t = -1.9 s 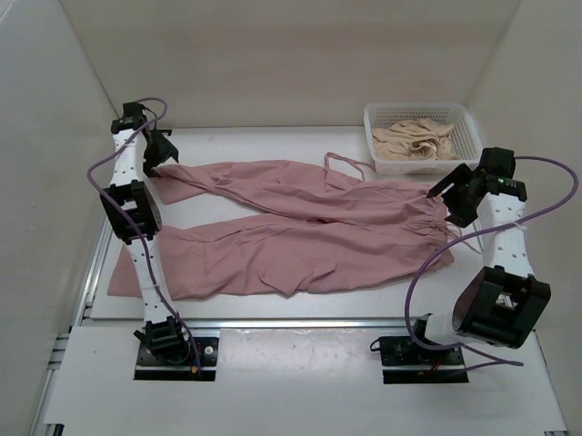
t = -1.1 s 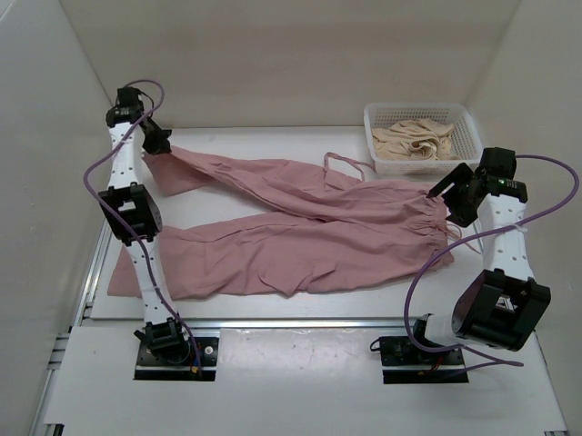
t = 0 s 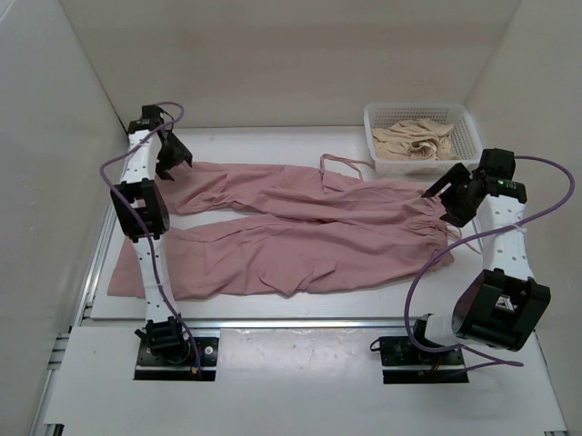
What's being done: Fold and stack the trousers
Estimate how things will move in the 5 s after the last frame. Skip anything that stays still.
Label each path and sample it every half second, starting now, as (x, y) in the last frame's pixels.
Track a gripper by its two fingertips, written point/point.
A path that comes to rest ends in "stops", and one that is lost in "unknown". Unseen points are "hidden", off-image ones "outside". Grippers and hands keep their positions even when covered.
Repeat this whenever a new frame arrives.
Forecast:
pink trousers: (282, 229) (282, 229) (282, 228) (281, 227) (281, 227) (281, 226) (280, 225) (280, 224) (280, 224) (283, 219) (286, 213)
robot's left gripper: (173, 179)/(189, 166) (181, 181)/(191, 172) (187, 157)/(188, 156) (168, 134)/(168, 134) (189, 187)/(189, 187) (188, 169)/(200, 159) (166, 142)/(183, 128) (176, 253)/(190, 240) (175, 254)/(189, 241) (176, 233)/(189, 222) (150, 215)/(170, 197)
robot's right gripper: (424, 196)/(441, 216) (423, 199)/(441, 218) (425, 202)/(443, 221) (426, 205)/(444, 224) (423, 204)/(441, 224) (424, 204)/(442, 225) (414, 231)/(434, 253) (404, 262)/(415, 278) (410, 267)/(410, 267) (413, 266)/(413, 266) (410, 257)/(424, 275)

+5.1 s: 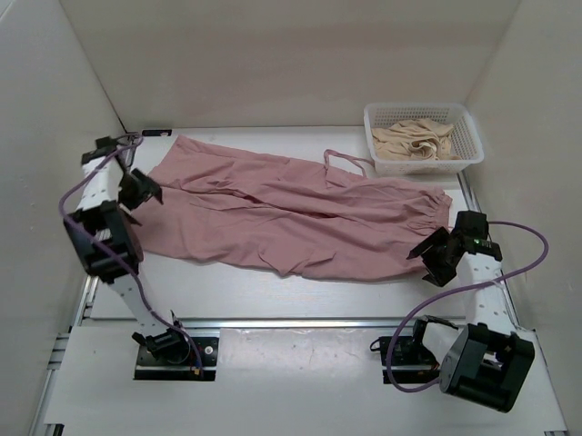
pink trousers: (286, 213) (286, 213) (286, 213) (288, 213) (294, 207) (278, 201) (277, 226) (313, 226) (322, 219) (324, 214) (326, 212)
robot's left gripper: (141, 224)/(161, 204) (140, 258)/(154, 241) (148, 240)/(148, 240) (136, 216)/(136, 216) (136, 211)/(136, 211) (126, 188)/(126, 188) (111, 202)/(111, 202) (144, 152)/(144, 152) (173, 142)/(173, 142) (185, 128)/(201, 110) (154, 164)/(172, 145)
robot's right gripper: (410, 258)/(424, 276) (412, 254)/(427, 272) (413, 250)/(428, 270) (410, 257)/(420, 272) (412, 270)/(412, 270) (444, 229)/(444, 229) (453, 264)/(453, 264) (460, 248)/(460, 248) (458, 230)/(458, 230) (458, 200)/(479, 224) (435, 246)/(455, 273)

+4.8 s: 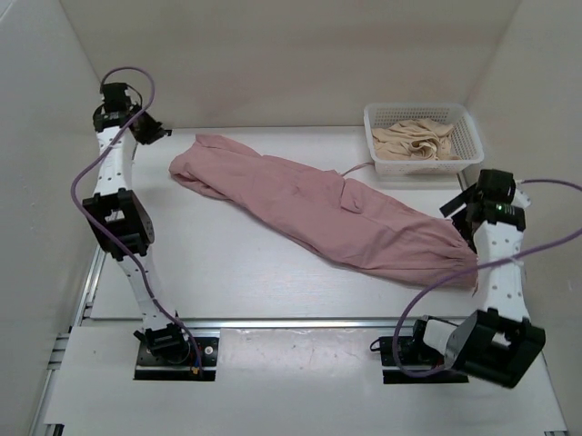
pink trousers: (326, 212) (326, 212) (326, 212) (326, 212) (326, 212) (325, 212) (323, 212) (309, 213) (300, 207) (301, 209) (298, 222)
robot's left gripper: (163, 135)/(165, 133) (172, 193)/(190, 176) (182, 188)/(192, 178) (173, 193)/(191, 176) (172, 176)/(188, 157) (177, 183)/(188, 170) (185, 177)/(185, 177) (148, 186)/(148, 186) (151, 186)/(151, 186) (135, 146)/(135, 146) (123, 231)/(138, 209)
robot's right gripper: (448, 217)/(470, 244) (424, 253)/(441, 282) (422, 252)/(438, 281) (423, 254)/(440, 283) (423, 254)/(440, 283) (422, 253)/(439, 281) (417, 256)/(433, 284) (411, 257)/(423, 285) (423, 248)/(423, 248) (453, 186)/(453, 186) (454, 225)/(466, 256)

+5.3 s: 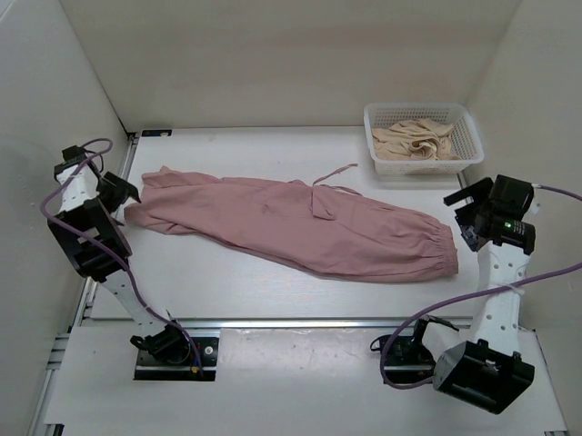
pink trousers: (300, 226) (300, 226) (295, 224) (315, 231) stops
robot's left gripper: (123, 224)/(139, 202) (146, 230)/(162, 213) (143, 185)/(143, 185) (242, 183)/(252, 183) (263, 208)/(276, 209) (290, 219)/(317, 227) (290, 226)/(310, 233) (294, 232)/(315, 239) (296, 231)/(319, 239) (305, 237)/(307, 238) (292, 219)/(292, 219)
robot's right gripper: (449, 202)/(464, 232) (444, 199)/(462, 228) (440, 204)/(459, 233) (439, 203)/(459, 230) (436, 204)/(457, 231) (434, 205)/(455, 231) (432, 207)/(453, 233) stops

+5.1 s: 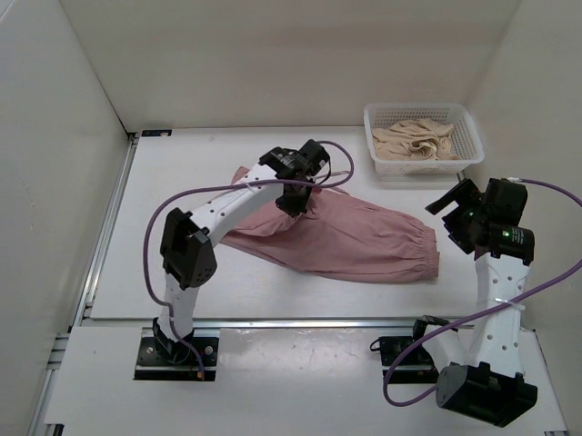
pink trousers: (318, 230) (318, 230) (318, 231) (318, 231) (315, 230) (306, 228) (296, 226) (314, 229) (315, 229) (297, 225) (278, 226)
robot's left gripper: (293, 216)/(293, 216) (283, 229)/(311, 241) (207, 196)/(232, 191) (217, 217)/(238, 212) (221, 214)/(221, 214) (206, 154)/(206, 154) (278, 179)/(278, 179) (302, 182)/(302, 182) (274, 176)/(274, 176) (263, 168)/(263, 168) (268, 174)/(268, 174)
robot's right gripper: (429, 207)/(450, 233) (428, 207)/(450, 233) (427, 207)/(449, 232) (426, 206)/(448, 231) (426, 205)/(447, 231) (426, 205)/(447, 231) (424, 206)/(446, 232) (421, 210)/(442, 235) (400, 233)/(417, 250) (373, 246)/(373, 246) (331, 233)/(331, 233)

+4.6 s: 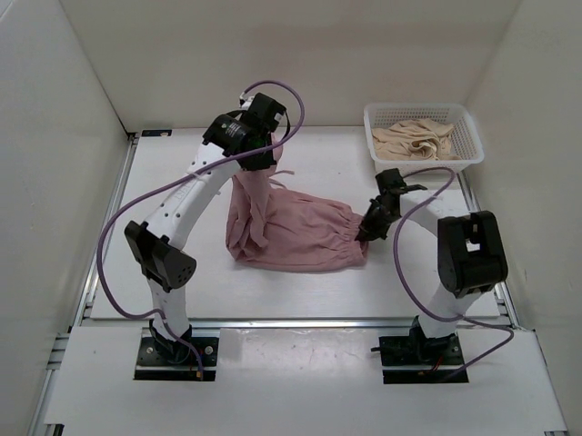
pink trousers: (288, 223) (274, 226) (266, 228) (265, 226) (268, 224) (294, 229) (320, 234) (322, 235) (299, 230) (292, 230) (293, 231)
robot's left gripper: (261, 165)/(261, 165) (262, 180)/(288, 178) (254, 161)/(285, 157) (197, 181)/(226, 169) (199, 184)/(227, 174) (201, 185)/(229, 175) (210, 188)/(237, 179) (221, 202)/(248, 195) (224, 209)/(250, 203) (233, 242)/(257, 238) (243, 210)/(268, 206)
robot's right gripper: (356, 240)/(356, 240) (324, 231)/(335, 238) (342, 207)/(362, 216) (282, 232)/(303, 234) (291, 219)/(291, 219) (309, 215)/(309, 215) (358, 239)/(371, 243) (369, 238)/(398, 251) (357, 252)/(357, 252) (344, 240)/(345, 240) (340, 229)/(340, 229)

